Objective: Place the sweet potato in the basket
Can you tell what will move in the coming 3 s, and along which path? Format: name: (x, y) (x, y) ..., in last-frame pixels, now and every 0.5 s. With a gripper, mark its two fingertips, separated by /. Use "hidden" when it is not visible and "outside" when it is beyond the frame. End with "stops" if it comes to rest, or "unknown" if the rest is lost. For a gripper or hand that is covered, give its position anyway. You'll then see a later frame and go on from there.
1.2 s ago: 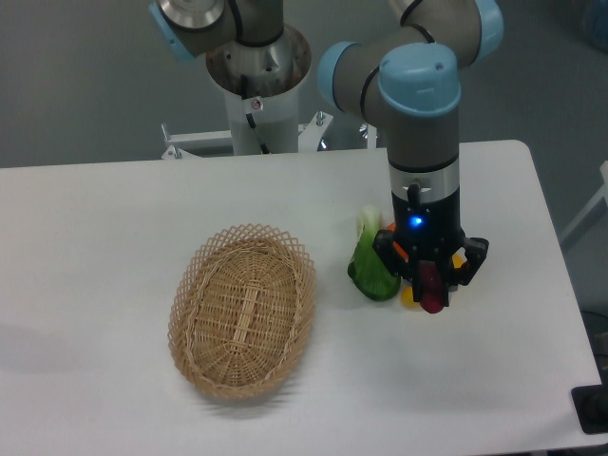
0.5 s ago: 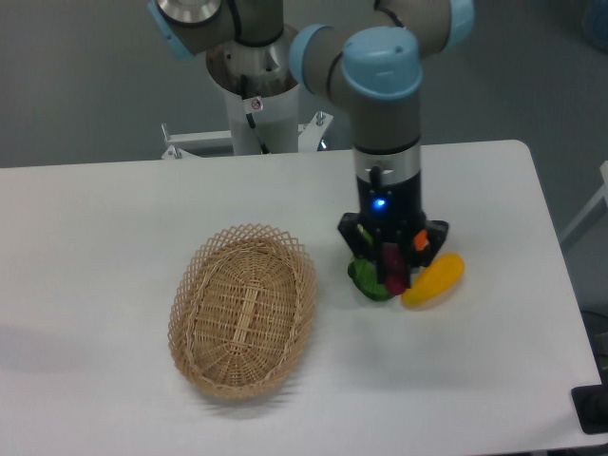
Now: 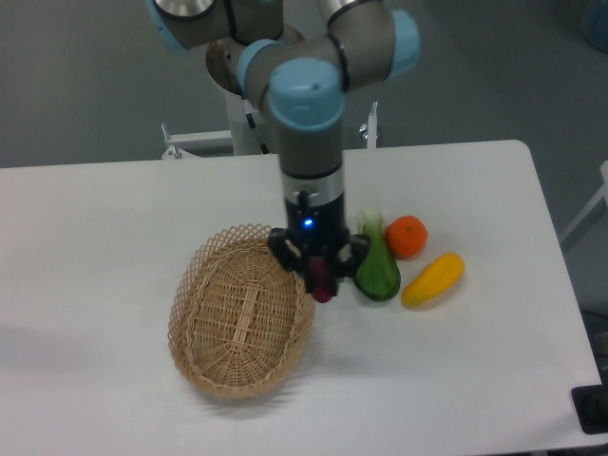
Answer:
purple sweet potato: (321, 276) (289, 291) (258, 306) (226, 321) (228, 315) (231, 315) (234, 315)
gripper: (332, 290)/(309, 288) (270, 320)/(250, 318) (234, 344)/(216, 340) (234, 345)/(216, 339) (248, 348)/(202, 334) (306, 352)/(251, 350) (426, 303)/(364, 296)

